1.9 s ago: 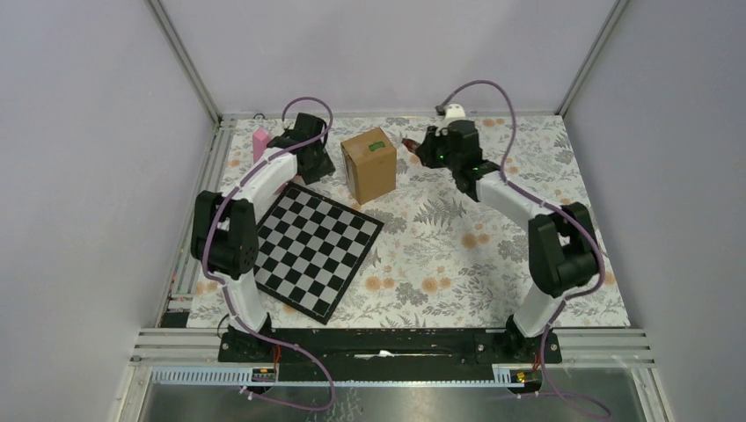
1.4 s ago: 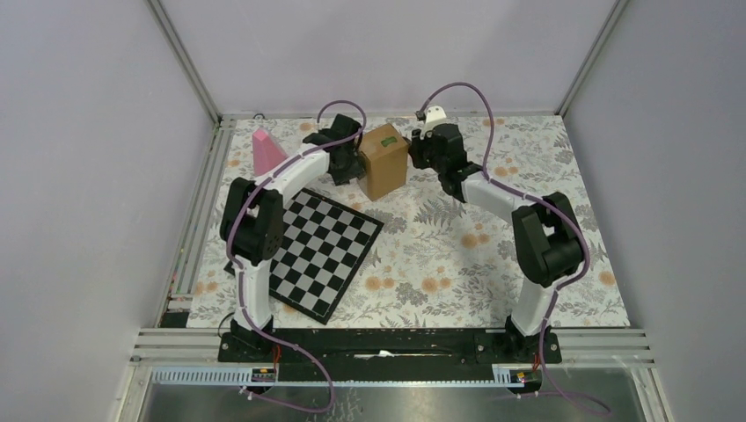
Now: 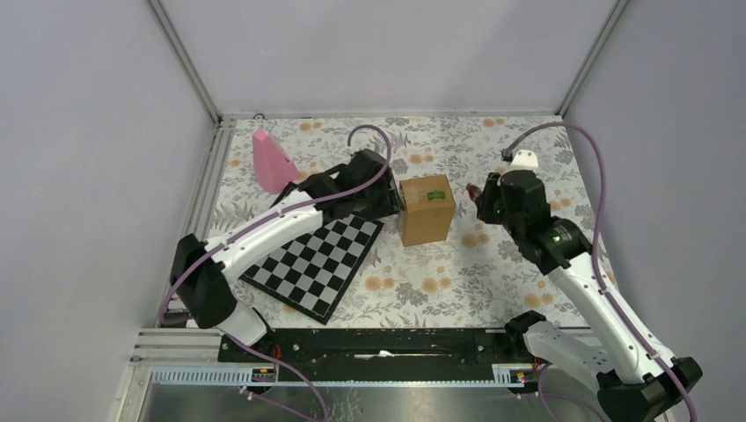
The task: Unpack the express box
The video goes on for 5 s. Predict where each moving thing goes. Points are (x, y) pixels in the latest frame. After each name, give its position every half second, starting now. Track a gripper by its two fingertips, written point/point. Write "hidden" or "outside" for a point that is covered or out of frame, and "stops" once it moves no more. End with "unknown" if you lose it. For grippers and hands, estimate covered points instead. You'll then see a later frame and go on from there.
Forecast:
brown cardboard box: (427, 210) (427, 210) (425, 215) (424, 223) stops
red box cutter: (477, 195) (453, 194) (435, 195) (431, 205) (429, 214) (429, 219) stops
robot's left gripper: (388, 213)/(404, 208) (379, 168)/(407, 160) (385, 190)/(411, 184) (382, 195)/(411, 186) (395, 209)/(423, 206) stops
robot's right gripper: (478, 200)/(485, 200) (459, 180)/(466, 180) (440, 196)/(447, 195) (436, 206)/(442, 204) (432, 214)/(438, 211) (434, 220)/(439, 216) (432, 221)/(437, 216) (433, 221)/(438, 216) (434, 224)/(439, 219) (431, 227)/(436, 222) (436, 224)/(441, 219)

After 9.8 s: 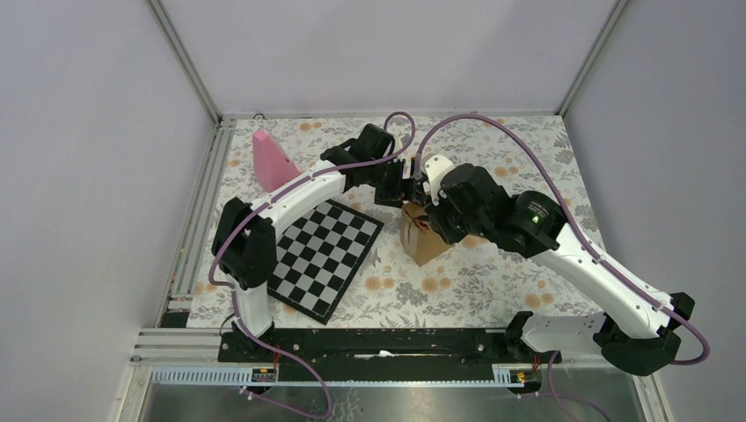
brown cardboard box: (429, 225) (429, 225) (429, 225) (430, 224) (431, 223) (430, 223) (431, 223) (433, 223) (434, 223) (435, 218) (436, 207)
robot's left gripper: (403, 207)/(427, 205) (403, 206)/(427, 205) (403, 206)/(427, 204) (400, 200)/(428, 199) (387, 192)/(417, 192) (370, 201)/(401, 201) (372, 203)/(402, 204) (413, 156)/(440, 174) (424, 174)/(447, 191) (425, 177)/(450, 187) (419, 171)/(449, 171)
robot's right gripper: (433, 225)/(439, 220) (436, 230)/(441, 225) (436, 233)/(442, 228) (456, 200)/(463, 196) (462, 197)/(469, 194) (454, 202)/(461, 199) (470, 198)/(477, 196) (489, 193)/(497, 193) (491, 194)/(499, 194) (488, 196)/(496, 195) (483, 196)/(491, 195)

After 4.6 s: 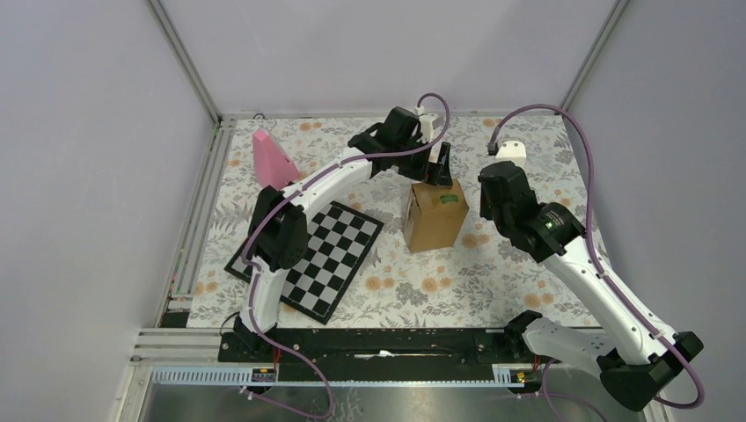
red box cutter: hidden hidden hidden hidden (497, 179) (497, 185) (491, 187) (488, 186) (485, 190) (480, 194) (476, 195)
robot's left gripper: (425, 177)/(451, 184) (414, 169)/(445, 166) (392, 191)/(423, 181) (376, 174)/(410, 174) (432, 179)/(457, 201) (418, 184)/(447, 199) (408, 202)/(441, 207) (409, 194)/(438, 211) (407, 195)/(435, 214) (402, 195)/(430, 208) (404, 202)/(431, 209)
robot's right gripper: (487, 196)/(495, 196) (484, 195)/(491, 194) (462, 185)/(469, 185) (469, 183)/(476, 182) (502, 185)/(509, 186) (499, 192)/(506, 193) (492, 192)/(499, 193) (489, 189)/(497, 190) (488, 194)/(495, 195) (483, 196)/(490, 197) (478, 197)/(484, 198)

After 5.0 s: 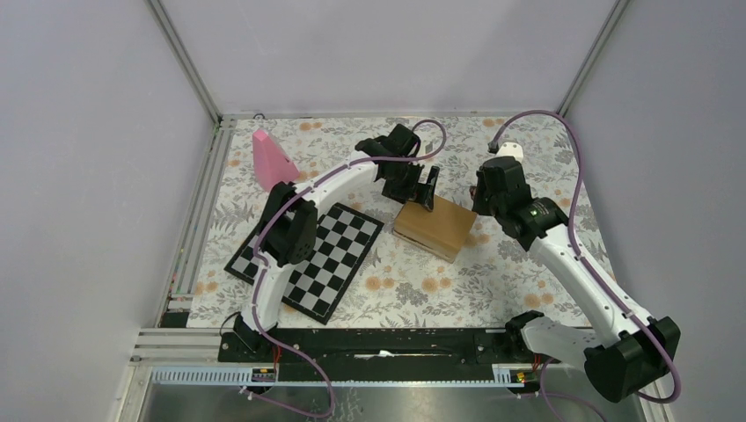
brown cardboard box: (435, 227) (434, 225) (434, 219) (435, 213) (437, 209) (438, 206) (439, 206) (439, 208) (435, 210) (431, 212) (428, 213)
red box cutter: (476, 195) (470, 195) (465, 187) (466, 181) (467, 180) (469, 181) (472, 184) (474, 189) (476, 191) hidden (456, 210)
robot's left gripper: (403, 202)/(431, 208) (402, 203)/(430, 206) (402, 196)/(430, 196) (402, 192)/(431, 192) (404, 189)/(433, 188) (405, 187)/(433, 187) (406, 184)/(435, 185) (407, 185)/(436, 186) (403, 190)/(433, 192) (390, 183)/(422, 188) (367, 214)/(399, 215)
robot's right gripper: (477, 197)/(484, 197) (472, 196)/(479, 196) (467, 188)/(474, 188) (464, 182)/(470, 182) (469, 178)/(476, 179) (467, 186)/(473, 187) (474, 183)/(480, 184) (477, 190)/(483, 191) (478, 191)/(485, 192) (474, 188)/(481, 189) (464, 200)/(471, 201)

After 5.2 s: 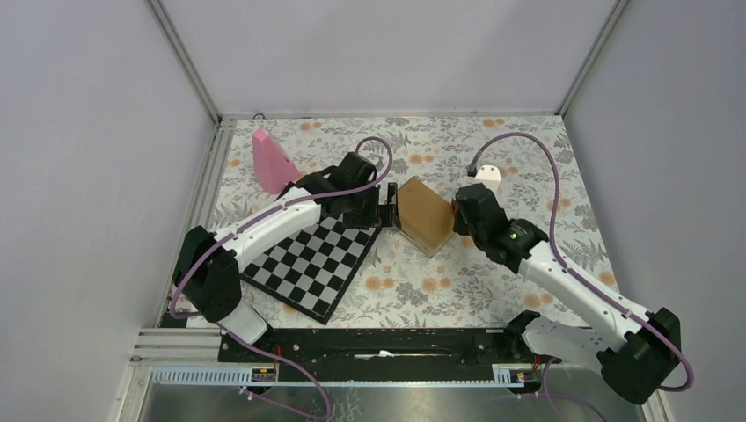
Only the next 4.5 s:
red box cutter: (456, 210) hidden (487, 195) (489, 197) (491, 201) (491, 202) hidden hidden hidden (492, 218)
robot's left gripper: (369, 227)/(400, 226) (384, 233)/(414, 232) (420, 189)/(451, 189) (432, 192)/(463, 193) (434, 193)/(465, 193) (443, 187)/(474, 184) (444, 185)/(473, 181) (444, 183)/(474, 179) (433, 161)/(465, 160) (364, 154)/(397, 153)
robot's right gripper: (458, 214)/(464, 214) (464, 214)/(470, 214) (476, 204)/(482, 204) (491, 204)/(498, 205) (492, 207)/(499, 208) (492, 209)/(499, 210) (490, 209)/(497, 210) (490, 208)/(497, 209) (495, 208)/(502, 209) (491, 228)/(497, 229)

